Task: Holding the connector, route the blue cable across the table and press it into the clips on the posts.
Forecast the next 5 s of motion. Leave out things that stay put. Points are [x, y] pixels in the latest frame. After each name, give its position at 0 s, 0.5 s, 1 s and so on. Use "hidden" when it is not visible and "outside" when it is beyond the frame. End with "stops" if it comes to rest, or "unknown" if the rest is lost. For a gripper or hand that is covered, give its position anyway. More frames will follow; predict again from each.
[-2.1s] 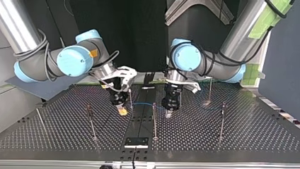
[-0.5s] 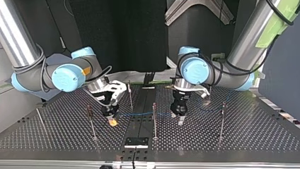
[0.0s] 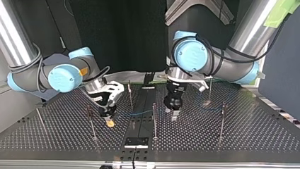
blue cable with connector: [173, 102] [172, 97] stops
robot's left gripper: [171, 115] [164, 97] [156, 93] [145, 99] [137, 102] [131, 110] [133, 116] [136, 114] [137, 112] [142, 102] [142, 93]
robot's right gripper: [114, 119] [111, 121] [110, 120] [108, 119] [107, 117] [105, 114] [105, 114] [105, 114] [105, 114] [107, 109] [110, 100]

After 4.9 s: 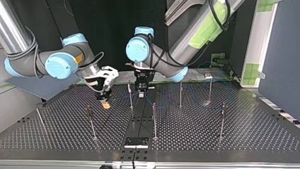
robot's left gripper: [141, 96] [144, 84] [140, 84] [141, 83] [141, 89] [143, 100] [141, 99] [141, 92] [131, 84] [117, 76] [119, 75]
robot's right gripper: [109, 102] [112, 91] [113, 84] [113, 82] [110, 85] [105, 91] [102, 94] [99, 94] [95, 93] [88, 95] [87, 95]

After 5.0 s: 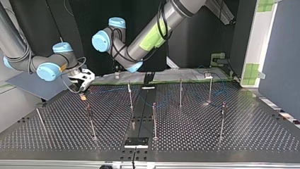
blue cable with connector: [167, 97] [167, 97] [167, 97] [167, 97] [167, 97] [167, 97] [165, 98] [161, 100] [157, 102] stops
robot's left gripper: [119, 75] [118, 82] [114, 92] [115, 92] [113, 92] [114, 92] [112, 94] [108, 97] [96, 106] [101, 105] [104, 112]
robot's right gripper: [87, 95] [90, 94] [90, 94] [89, 95] [89, 95] [88, 95] [81, 105] [72, 109] [65, 111] stops

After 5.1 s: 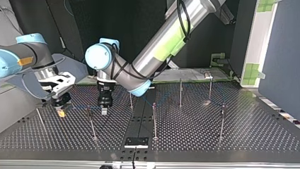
robot's left gripper: [104, 114] [108, 120] [108, 117] [108, 113] [103, 106] [106, 109] [109, 110] [111, 108] [119, 104] [126, 93] [121, 71]
robot's right gripper: [67, 110] [62, 116] [60, 118] [61, 118] [61, 117] [64, 117] [67, 116] [71, 116] stops

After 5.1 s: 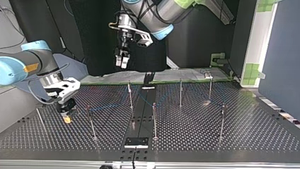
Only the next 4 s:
robot's left gripper: [121, 66] [125, 51] [137, 55] [152, 57] [170, 54] [177, 45] [178, 42] stops

